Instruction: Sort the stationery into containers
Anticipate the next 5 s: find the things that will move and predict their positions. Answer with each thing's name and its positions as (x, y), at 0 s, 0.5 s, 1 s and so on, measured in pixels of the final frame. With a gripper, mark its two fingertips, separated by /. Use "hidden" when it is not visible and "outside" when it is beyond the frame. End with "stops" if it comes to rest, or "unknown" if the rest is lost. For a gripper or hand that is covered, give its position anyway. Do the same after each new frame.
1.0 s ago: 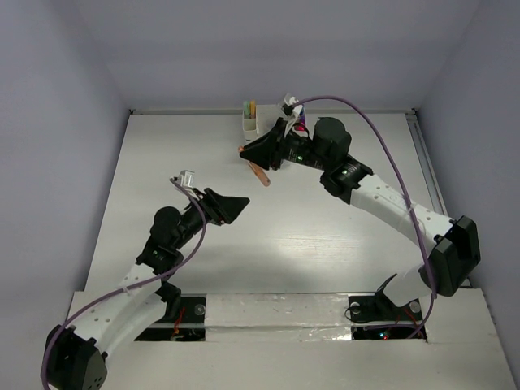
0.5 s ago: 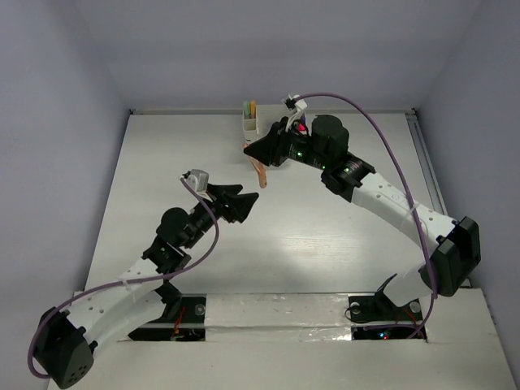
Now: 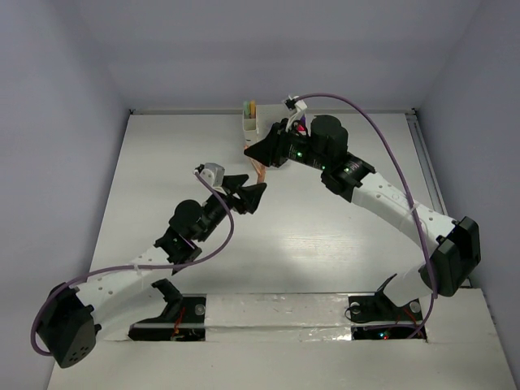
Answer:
orange highlighter: (257, 167) (255, 164) (253, 162) (253, 161) (252, 162) (253, 167) (257, 171) (259, 172) (259, 171) (255, 152) (245, 128)
robot's left gripper: (249, 175)/(264, 182) (260, 177)/(264, 179) (260, 177)/(263, 178) (257, 176)/(260, 176) (257, 173)/(261, 173) (257, 173)/(260, 173) (260, 179)/(263, 179) (260, 182)/(264, 183) (263, 182)/(267, 183) (232, 173)/(249, 175) (205, 186)/(232, 190)
robot's right gripper: (244, 151)/(248, 149) (244, 148)/(248, 147) (243, 145)/(246, 143) (248, 145)/(251, 143) (247, 149)/(250, 148) (247, 156)/(250, 154) (252, 164)/(256, 163) (256, 169)/(259, 168) (258, 165)/(261, 164) (253, 145)/(257, 144) (240, 112)/(245, 111)

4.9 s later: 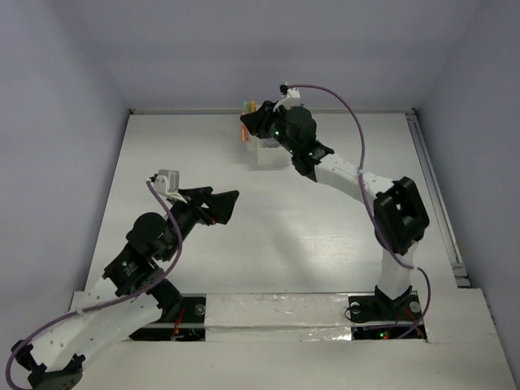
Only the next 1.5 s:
orange highlighter: (245, 130) (247, 119) stops
robot's left gripper: (212, 186)/(237, 190) (183, 185)/(214, 188) (173, 183)/(205, 184) (173, 182)/(205, 184)
robot's right gripper: (243, 116)/(248, 115) (244, 102)/(249, 101) (246, 100)/(251, 99) (244, 114)/(253, 112)

